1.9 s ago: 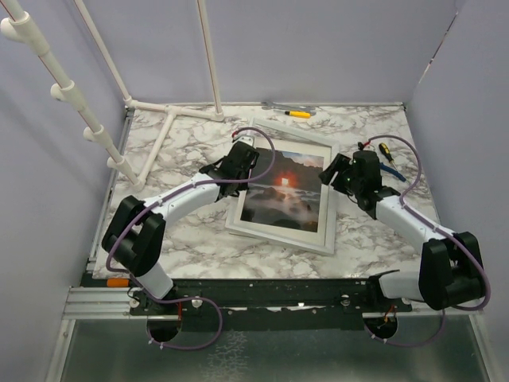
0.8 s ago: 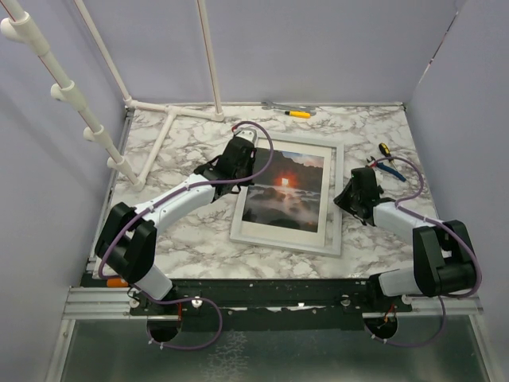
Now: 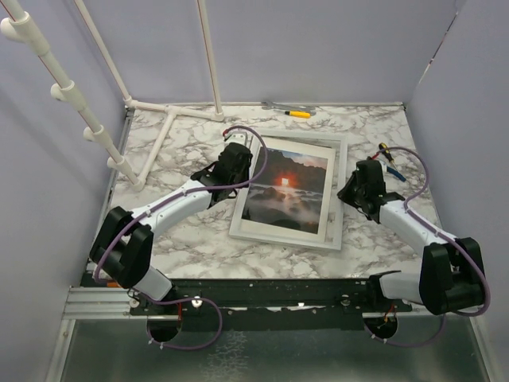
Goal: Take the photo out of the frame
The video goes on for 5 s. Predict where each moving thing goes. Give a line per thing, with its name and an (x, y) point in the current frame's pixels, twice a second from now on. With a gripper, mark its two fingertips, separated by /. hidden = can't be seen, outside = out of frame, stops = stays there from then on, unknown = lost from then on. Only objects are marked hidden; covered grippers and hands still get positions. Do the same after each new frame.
white picture frame: (293, 187) (283, 185) (283, 185) (283, 185) (284, 185) (279, 185) (254, 186) (232, 185) (222, 186) stops
robot's left gripper: (236, 175)/(245, 176) (232, 169)/(241, 170) (232, 172)/(241, 172) (233, 174)/(242, 174) (232, 175)/(242, 175) (232, 175)/(242, 175) (231, 174)/(241, 175) (229, 175)/(239, 175) (228, 174)/(238, 174) (229, 176)/(239, 176) (251, 185)/(260, 186)
robot's right gripper: (341, 194)/(345, 196) (319, 177)/(319, 177) (324, 181)/(337, 187) (327, 197)/(337, 201) (330, 199)/(331, 199) (326, 193)/(328, 194) (301, 192)/(304, 192) (275, 190)/(277, 191) (266, 193)/(269, 193) (260, 187)/(277, 191) (305, 193)/(320, 199)

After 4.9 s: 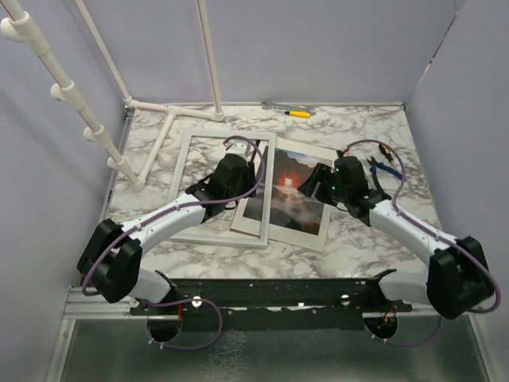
cream mat border: (287, 191) (287, 191) (287, 191) (287, 191) (286, 191) (282, 192) (278, 194) stops
robot's left gripper: (246, 183)/(256, 184) (258, 184)/(268, 186) (264, 187)/(274, 189) (265, 188)/(275, 190) (266, 188)/(276, 191) (269, 192)/(279, 195) (272, 206)/(292, 221) (277, 218)/(294, 241) (283, 221)/(299, 244) (279, 216)/(298, 236) (265, 203)/(287, 217)
robot's right gripper: (299, 188)/(314, 194) (313, 217)/(329, 225) (315, 223)/(331, 232) (313, 225)/(328, 234) (314, 222)/(327, 231) (312, 223)/(323, 231) (311, 223)/(320, 231) (310, 221)/(319, 230) (310, 225)/(322, 235) (310, 230)/(322, 240) (307, 232)/(318, 242)

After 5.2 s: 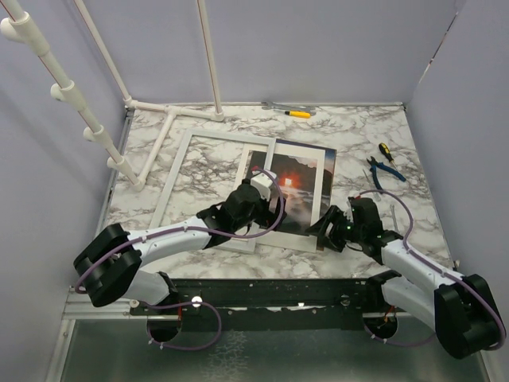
white picture frame: (216, 189) (216, 189) (215, 189) (215, 189) (215, 187) (219, 184) (226, 183) (229, 183) (230, 183) stops
cream mat border: (276, 195) (272, 195) (268, 196) (267, 195) (265, 194) (262, 191) (258, 190) (258, 189) (257, 189) (254, 189) (252, 189)
robot's left gripper: (263, 201)/(286, 214) (258, 202)/(278, 211) (255, 206)/(269, 211) (252, 210)/(261, 213) (253, 208)/(257, 210) (258, 204)/(262, 205) (264, 203)/(269, 203) (270, 202)/(274, 202) (270, 202)/(275, 202) (274, 201)/(278, 201) (274, 201)/(279, 202)
robot's right gripper: (306, 231)/(317, 241) (302, 229)/(313, 239) (303, 229)/(313, 239) (302, 229)/(313, 239) (300, 228)/(310, 238) (297, 227)/(307, 236) (290, 225)/(300, 235) (293, 216)/(304, 224) (303, 203)/(312, 209) (301, 203)/(306, 207) (294, 201)/(298, 205)

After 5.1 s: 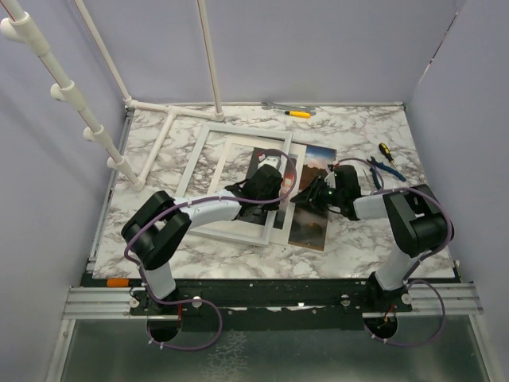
cream mat border: (251, 189) (245, 187) (245, 187) (244, 187) (239, 185) stops
robot's left gripper: (274, 201)/(279, 202) (273, 201)/(278, 202) (272, 202)/(277, 202) (271, 203)/(276, 204) (270, 205)/(274, 206) (270, 205)/(274, 206) (273, 202)/(277, 203) (274, 200)/(285, 202) (275, 191)/(290, 193) stops
robot's right gripper: (291, 200)/(295, 204) (281, 192)/(285, 196) (293, 183)/(296, 187) (292, 180)/(293, 181) (284, 176)/(285, 177) (306, 179)/(310, 183) (315, 212)/(328, 220) (317, 230)/(329, 239) (314, 233)/(326, 242) stops

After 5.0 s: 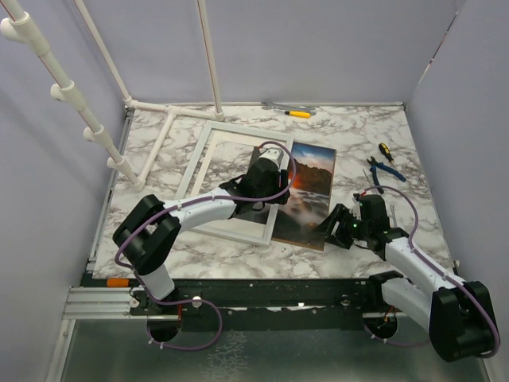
robot's right gripper: (314, 230)/(325, 238) (314, 230)/(325, 238) (313, 228)/(323, 236) (309, 223)/(317, 230) (309, 222)/(314, 227) (313, 224)/(313, 224) (317, 205)/(317, 205) (314, 212)/(327, 221) (315, 215)/(329, 225) (313, 219)/(327, 229) (312, 220)/(325, 229)

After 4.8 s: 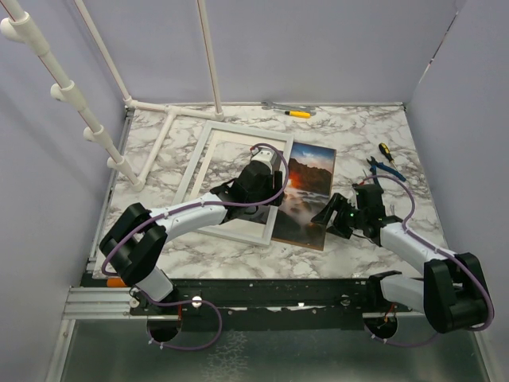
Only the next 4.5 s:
robot's left gripper: (267, 191)/(283, 194) (267, 191)/(283, 194) (268, 192)/(283, 195) (268, 192)/(284, 195) (269, 191)/(285, 194) (269, 191)/(285, 194) (269, 191)/(285, 194) (279, 198)/(295, 204) (279, 221)/(296, 233) (277, 216)/(294, 228)
robot's right gripper: (313, 220)/(326, 229) (315, 218)/(329, 227) (314, 219)/(327, 228) (313, 219)/(325, 227) (312, 220)/(324, 228) (307, 221)/(316, 230) (306, 216)/(313, 224) (306, 220)/(313, 229) (304, 218)/(311, 227) (300, 210)/(305, 219)

